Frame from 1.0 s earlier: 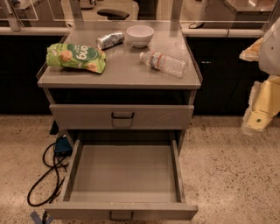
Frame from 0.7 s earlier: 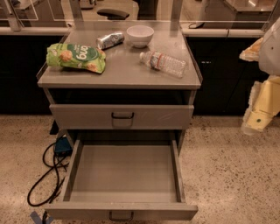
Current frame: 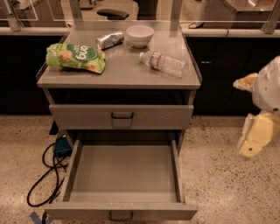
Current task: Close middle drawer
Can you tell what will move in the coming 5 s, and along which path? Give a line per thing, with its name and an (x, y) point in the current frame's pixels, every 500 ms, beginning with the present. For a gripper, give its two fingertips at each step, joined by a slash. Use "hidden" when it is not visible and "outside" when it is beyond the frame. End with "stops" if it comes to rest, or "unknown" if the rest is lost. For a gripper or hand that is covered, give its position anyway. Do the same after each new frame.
robot gripper: (234, 84)/(242, 157) (228, 121)/(228, 186) (224, 149)/(218, 207) (225, 160)/(219, 217) (215, 174)/(212, 221) (201, 191)/(200, 222) (186, 208)/(189, 222) (187, 212)/(191, 222) (189, 222)/(196, 222) (189, 220)/(196, 222) (187, 210)/(196, 222)

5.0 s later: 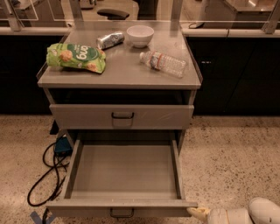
gray drawer with black handle: (124, 177) (124, 171) (124, 167) (125, 164) (125, 164) (125, 164) (125, 161) (125, 157) (125, 152) (125, 148) (126, 145)
robot gripper: (187, 210)/(196, 222) (191, 202)/(196, 222) (192, 200)/(195, 222) (186, 198)/(189, 222) (162, 196)/(172, 222) (163, 195)/(171, 222) (165, 190)/(168, 222) (168, 183)/(164, 217) (170, 174)/(159, 205) (170, 168)/(156, 196) (168, 161)/(152, 188)

